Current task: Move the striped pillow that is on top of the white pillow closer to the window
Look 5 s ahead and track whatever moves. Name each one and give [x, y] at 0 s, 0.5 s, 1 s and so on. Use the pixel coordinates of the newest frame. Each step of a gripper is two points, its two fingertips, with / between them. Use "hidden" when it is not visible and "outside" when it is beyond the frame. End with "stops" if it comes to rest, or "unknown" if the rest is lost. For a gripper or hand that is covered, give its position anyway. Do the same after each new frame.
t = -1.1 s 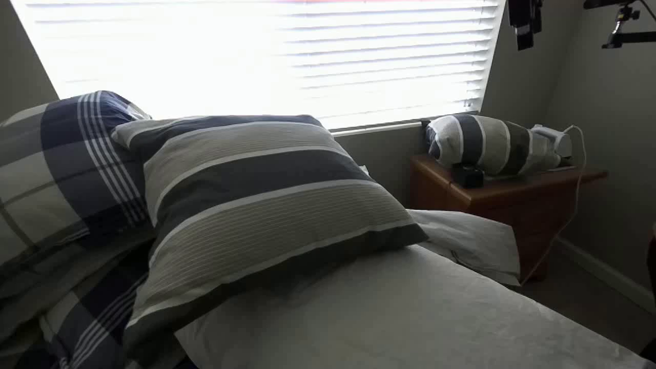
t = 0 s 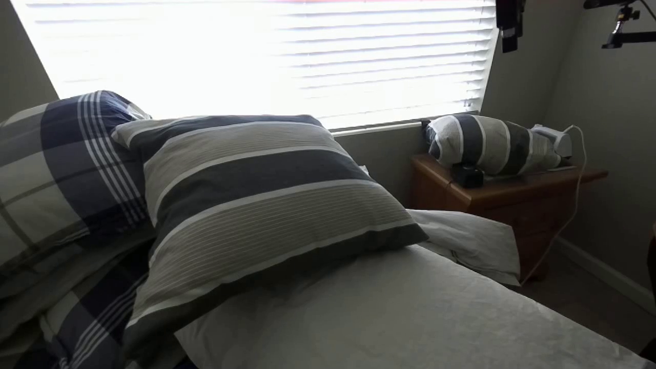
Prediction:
square striped pillow: [262, 207] [262, 207] [262, 207] [262, 207] [262, 207] [262, 207] [262, 207] [259, 203] [254, 199] [260, 184] [277, 156]
gripper: [515, 38]/[509, 51] [423, 70]/[419, 75] [381, 91]/[376, 84] [355, 108]/[344, 92] [343, 103]/[333, 87] [336, 107]/[322, 93] [326, 139]/[304, 124] [309, 137]/[293, 122] [297, 126]/[293, 122] [277, 87]/[276, 86] [289, 63]/[287, 62]

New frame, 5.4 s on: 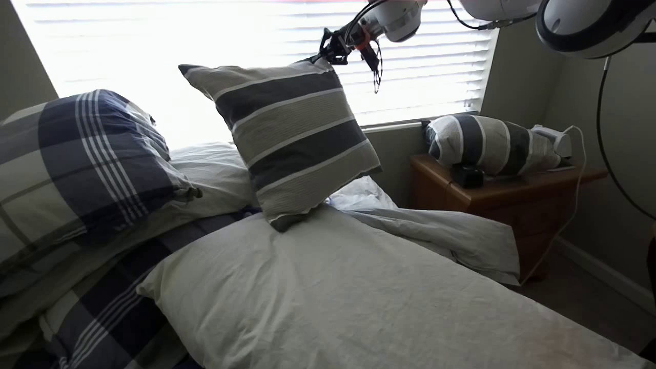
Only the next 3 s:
square striped pillow: [290, 134] [316, 141] [317, 156] stops
gripper: [315, 64]/[314, 62] [338, 79]/[337, 78] [343, 85]/[333, 82] [327, 78]/[307, 74] [335, 72]/[316, 72] [355, 67]/[341, 74] [353, 66]/[340, 72]

